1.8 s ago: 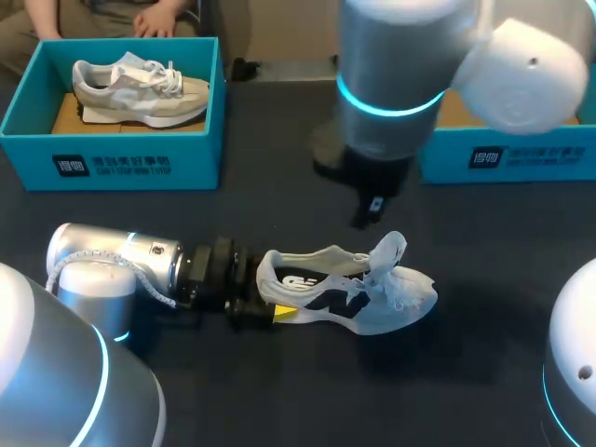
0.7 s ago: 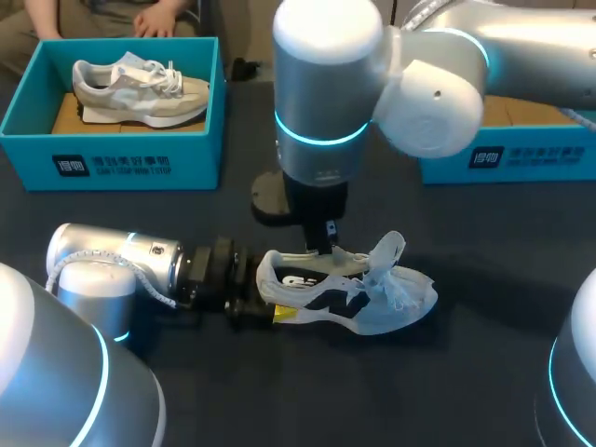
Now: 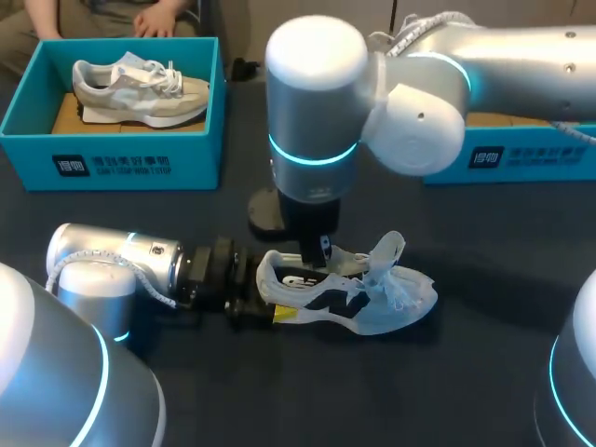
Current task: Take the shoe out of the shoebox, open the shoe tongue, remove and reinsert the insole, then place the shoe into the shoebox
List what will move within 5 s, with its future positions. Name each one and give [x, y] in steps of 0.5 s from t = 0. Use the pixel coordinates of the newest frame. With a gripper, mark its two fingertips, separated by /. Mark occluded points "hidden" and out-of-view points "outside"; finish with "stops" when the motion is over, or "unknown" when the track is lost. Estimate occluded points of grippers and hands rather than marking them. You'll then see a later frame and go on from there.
robot's right gripper: [310, 264]/[310, 264] [305, 274]/[305, 274] [317, 280]/[317, 280] [335, 279]/[335, 279] [340, 290]/[341, 276] [337, 298]/[338, 281] [336, 300]/[337, 288] [336, 303]/[338, 289] [335, 310]/[338, 295] [337, 308]/[337, 305] [335, 303]/[335, 300]

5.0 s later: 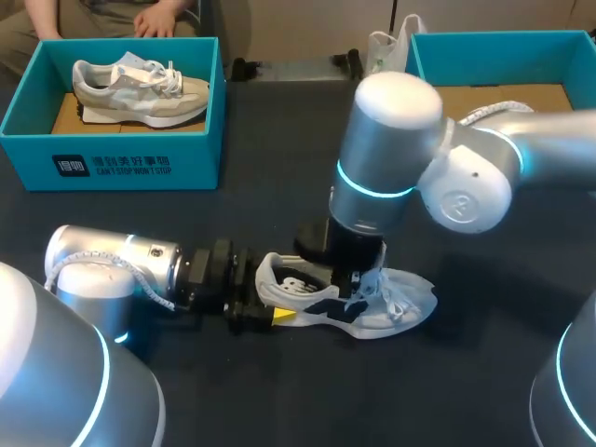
black insole: [341, 294] [341, 291] [341, 288] [341, 285] [341, 284] [338, 285] [331, 284] [320, 281] [314, 279] stops
robot's right gripper: [335, 303]/[335, 300] [339, 285]/[339, 283] [344, 272]/[344, 272] [347, 276]/[346, 271] [338, 287]/[335, 271] [327, 280]/[327, 278] [328, 279]/[327, 278] [307, 274]/[306, 273] [301, 271]/[296, 267] [306, 268]/[297, 258] [306, 271]/[301, 256]

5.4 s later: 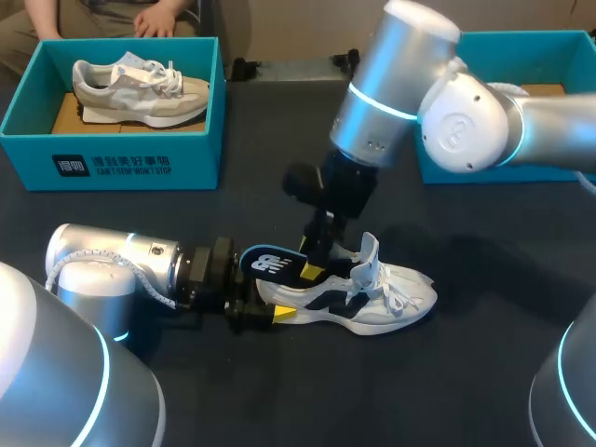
black insole: [311, 277] [311, 277] [311, 277] [311, 277] [300, 267] [290, 256] [284, 239] [287, 215] [300, 205] [312, 193] [325, 193]
robot's right gripper: [307, 278]/[305, 259] [306, 282]/[304, 262] [301, 283]/[300, 266] [296, 280]/[295, 269] [278, 261]/[278, 260] [278, 260]/[278, 259] [254, 220]/[254, 219] [267, 215]/[267, 214] [290, 191]/[290, 190] [298, 180]/[298, 179] [313, 174]/[313, 173]

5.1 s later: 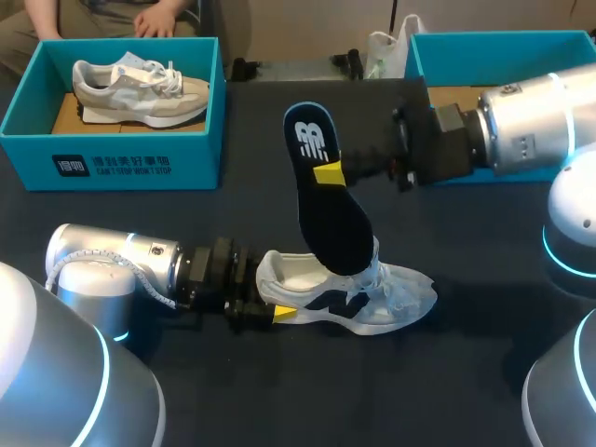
black insole: [328, 193] [356, 180] [385, 189] [397, 193] [409, 198] [416, 202] stops
robot's left gripper: [299, 275]/[295, 311] [299, 275]/[295, 311] [299, 275]/[295, 311] [299, 275]/[295, 311] [299, 275]/[295, 311] [299, 273]/[295, 310] [283, 268]/[276, 307] [274, 266]/[266, 304] [259, 260]/[251, 298] [251, 252]/[242, 288] [251, 245]/[245, 286]
robot's right gripper: [315, 176]/[315, 175] [346, 162]/[346, 161] [381, 170]/[380, 169] [389, 168]/[389, 168] [407, 180]/[406, 179] stops

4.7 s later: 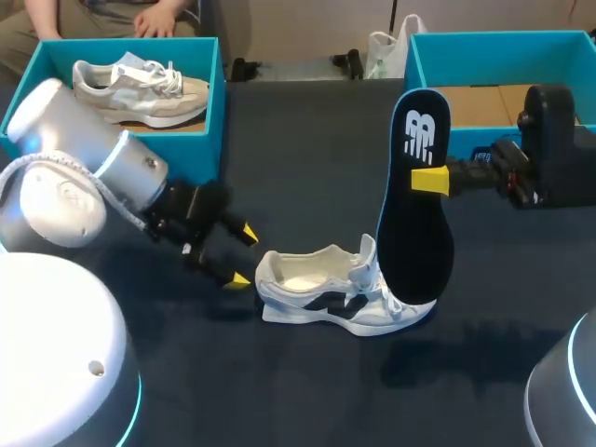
white sneaker with black logo: [346, 291] [346, 291] [346, 291] [346, 291] [346, 291] [346, 291] [346, 292] [345, 290] [332, 288] [313, 295] [300, 306]
robot's left gripper: [252, 247]/[245, 284] [250, 243]/[244, 283] [258, 247]/[253, 288] [269, 245]/[263, 286] [297, 227]/[293, 269] [320, 247]/[322, 279] [322, 265]/[323, 275] [325, 269]/[325, 271] [321, 252]/[320, 254] [310, 254]/[308, 256] [308, 270]/[306, 270]

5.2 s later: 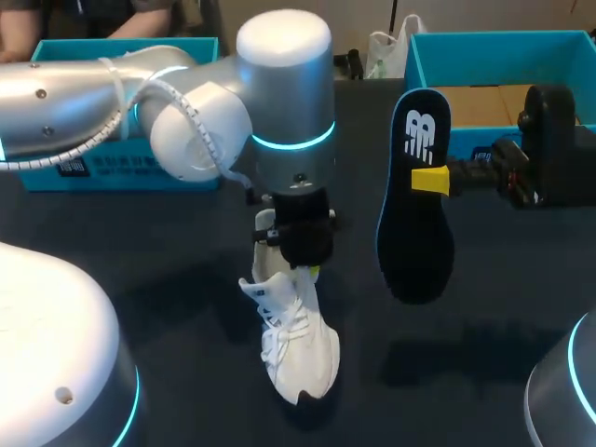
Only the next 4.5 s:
white sneaker with black logo: [294, 310] [293, 322] [302, 327] stops
black insole: [416, 201] [416, 201] [416, 201] [416, 201] [416, 201] [416, 201] [416, 201] [416, 201] [430, 175] [422, 147]
robot's left gripper: [307, 276]/[305, 277] [310, 290]/[307, 290] [323, 297]/[320, 297] [351, 274]/[317, 280] [346, 218]/[295, 238] [331, 197]/[285, 220] [310, 172]/[276, 197] [309, 144]/[295, 178] [303, 134]/[300, 171] [303, 129]/[299, 167]
robot's right gripper: [411, 180]/[411, 179] [411, 180]/[411, 179] [411, 180]/[411, 179] [411, 180]/[411, 179] [411, 180]/[411, 179] [411, 180]/[411, 179] [411, 180]/[411, 179] [411, 180]/[411, 179] [425, 150]/[425, 149] [415, 125]/[415, 125]

